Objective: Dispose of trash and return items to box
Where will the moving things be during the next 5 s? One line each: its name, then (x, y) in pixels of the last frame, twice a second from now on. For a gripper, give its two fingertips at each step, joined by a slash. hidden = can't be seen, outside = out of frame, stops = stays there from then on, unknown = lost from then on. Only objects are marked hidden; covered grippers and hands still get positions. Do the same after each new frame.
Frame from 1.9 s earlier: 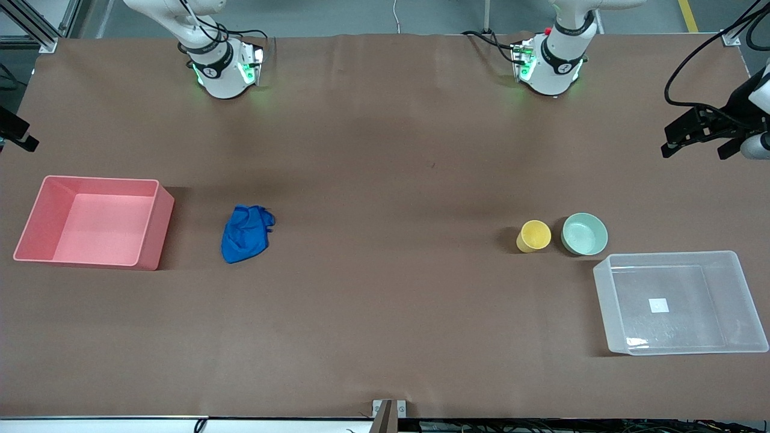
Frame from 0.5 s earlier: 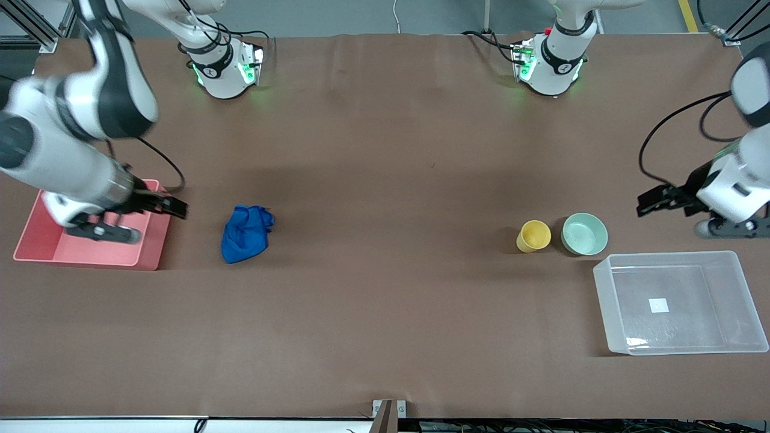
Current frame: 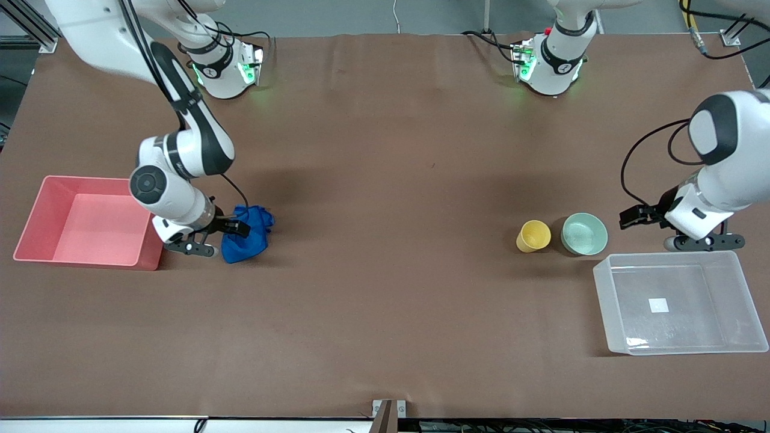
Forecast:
crumpled blue cloth: (247, 233) (247, 233) (245, 232) (217, 219) (147, 216) (91, 215) (107, 224) (114, 227) stops
mint green bowl: (585, 235) (585, 235) (585, 235) (585, 235) (586, 237) (592, 241) (624, 253) (650, 285) (655, 306) (652, 311) (653, 313)
robot's left gripper: (623, 226)/(659, 225) (603, 233)/(635, 231) (592, 237)/(621, 235) (591, 236)/(613, 235) (599, 238)/(600, 238) (607, 240)/(608, 240) (633, 243)/(634, 243) (671, 290)/(672, 290) (687, 312)/(688, 312) (673, 313)/(686, 313) (660, 302)/(699, 307)
robot's right gripper: (212, 229)/(243, 234) (225, 233)/(251, 237) (234, 235)/(243, 237) (209, 221)/(215, 222) (99, 205)/(104, 205) (80, 217)/(85, 217) (91, 217)/(107, 215) (53, 215)/(92, 216) (16, 183)/(61, 191) outside/(26, 152) outside/(29, 152)

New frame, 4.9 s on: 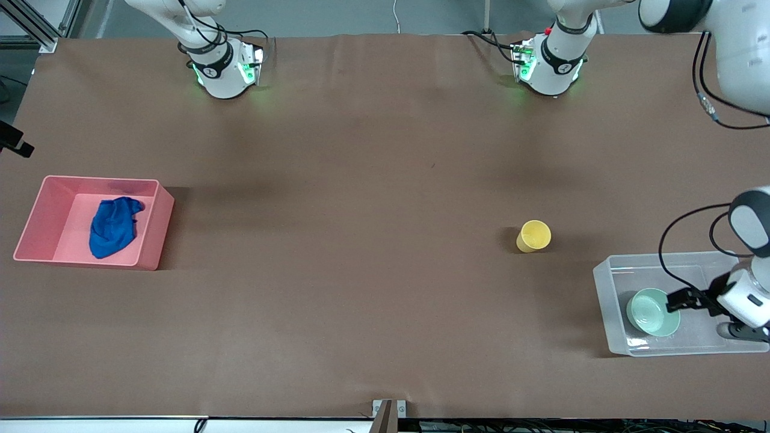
yellow cup: (533, 236) (533, 236) (533, 236) (533, 236) (533, 236) (554, 248) (620, 278) (660, 307) (657, 317) stops
robot's left gripper: (668, 308)/(706, 312) (590, 248)/(627, 254) (543, 238)/(575, 244) (532, 235)/(559, 240) (540, 241)/(544, 241) (555, 252)/(556, 252) (640, 282)/(641, 283) (683, 314)/(685, 314) (672, 321)/(674, 321) (663, 316)/(680, 318) (673, 312)/(712, 319)

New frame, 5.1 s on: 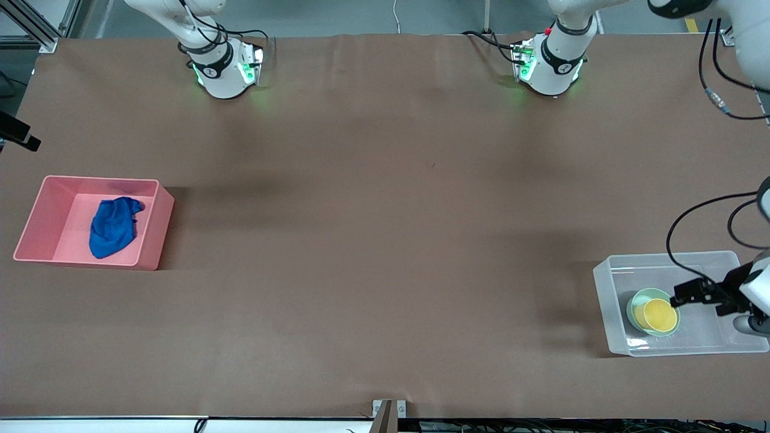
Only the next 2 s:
robot's left gripper: (673, 302)/(715, 310) (676, 247)/(724, 256) (678, 200)/(731, 210) (666, 163)/(721, 173) (661, 152)/(713, 157)

